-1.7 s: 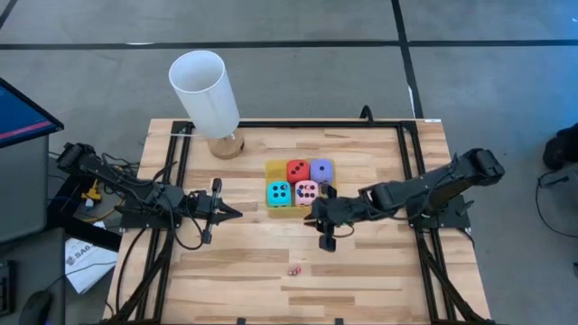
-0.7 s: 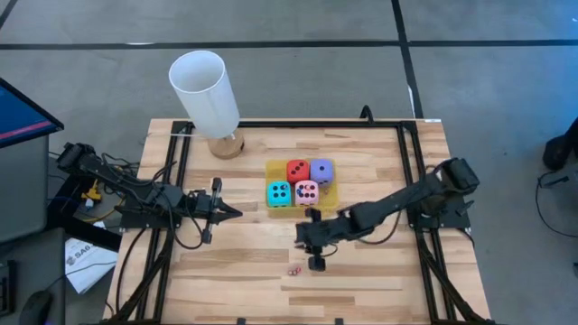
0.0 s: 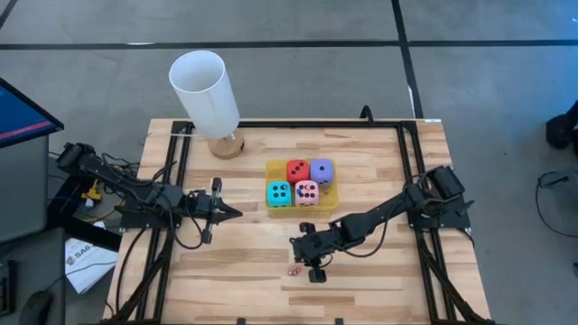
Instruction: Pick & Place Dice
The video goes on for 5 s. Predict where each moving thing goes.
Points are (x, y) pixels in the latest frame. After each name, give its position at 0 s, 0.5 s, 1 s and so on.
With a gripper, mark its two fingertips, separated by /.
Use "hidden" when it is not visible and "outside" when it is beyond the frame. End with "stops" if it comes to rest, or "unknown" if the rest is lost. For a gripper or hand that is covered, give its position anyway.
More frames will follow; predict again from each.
robot's right gripper: (296, 263)/(295, 261) (297, 274)/(295, 264) (299, 277)/(296, 263) stops

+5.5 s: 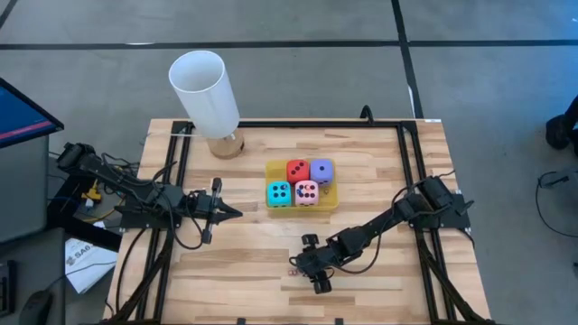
robot's right gripper: (304, 276)/(301, 265) (300, 274)/(298, 263) (299, 274)/(297, 264) (299, 274)/(297, 267) (298, 273)/(298, 269) (299, 276)/(297, 267) (297, 277)/(295, 267) (298, 278)/(296, 268) (297, 277)/(295, 270) (293, 274)/(293, 270) (290, 262)/(289, 258)

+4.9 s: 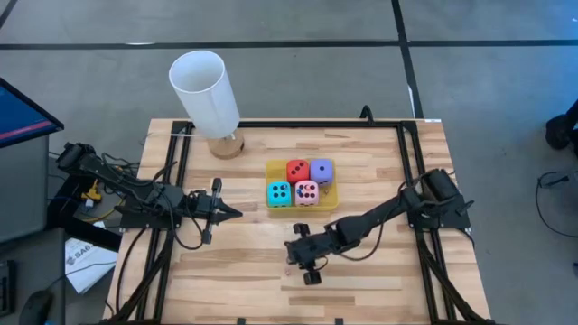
robot's right gripper: (290, 265)/(289, 261) (298, 252)/(298, 249) (298, 252)/(298, 247) (306, 250)/(306, 243) (297, 250)/(298, 244) (314, 241)/(316, 236) (307, 246)/(312, 234) (317, 236)/(325, 229) (319, 237)/(326, 231) stops

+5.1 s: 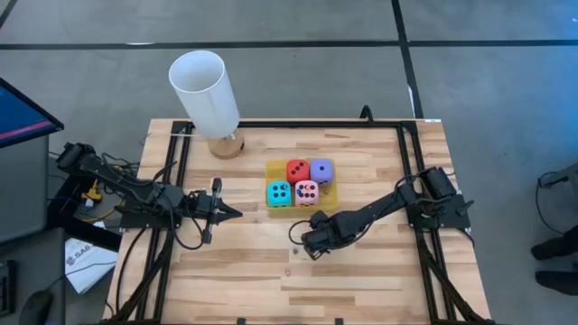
robot's right gripper: (320, 241)/(327, 235) (321, 240)/(326, 236) (320, 240)/(322, 238) (313, 225)/(315, 223) (314, 190)/(316, 187) (311, 183)/(314, 179) (310, 183)/(315, 177) (305, 185)/(308, 179) (304, 196)/(305, 192) (304, 204)/(304, 202) (317, 198)/(318, 196)

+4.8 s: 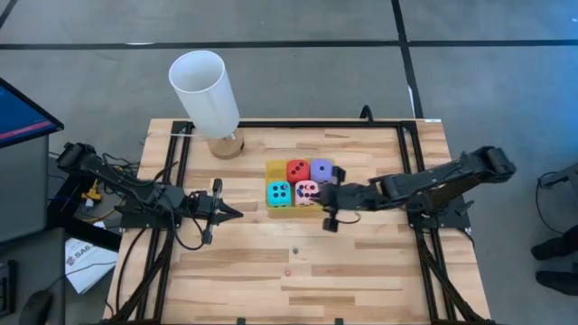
robot's left gripper: (243, 215)/(243, 215) (249, 217)/(249, 217) (269, 224)/(269, 224) (285, 231)/(285, 231) (286, 223)/(286, 223) (287, 224)/(287, 224) (287, 225)/(287, 225) (288, 228)/(288, 228) (299, 242)/(299, 242) (298, 239)/(296, 246) (298, 236)/(293, 253)
robot's right gripper: (309, 199)/(309, 198) (329, 198)/(329, 196) (345, 202)/(345, 200) (355, 199)/(355, 198) (365, 196)/(365, 195) (362, 195)/(362, 195) (361, 195)/(361, 195) (360, 185)/(360, 185) stops

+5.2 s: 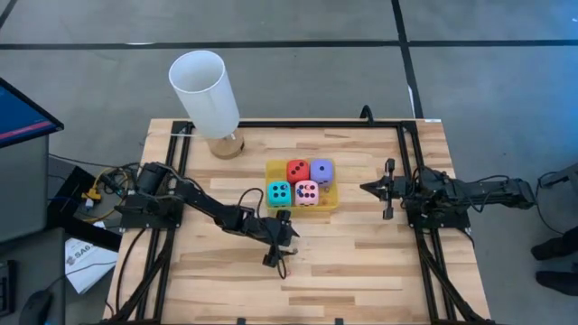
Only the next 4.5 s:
small gray die: (295, 251) (295, 251) (296, 249) (296, 248) (296, 245) (294, 213) (290, 182) (293, 175) hidden hidden
robot's left gripper: (299, 238)/(294, 254) (298, 244)/(294, 259) (298, 245)/(295, 255) (297, 248)/(296, 253) (297, 246)/(296, 251) (299, 215)/(299, 220) (292, 179)/(293, 184) (293, 173)/(295, 178) (293, 172)/(295, 182) (297, 208)/(296, 215)

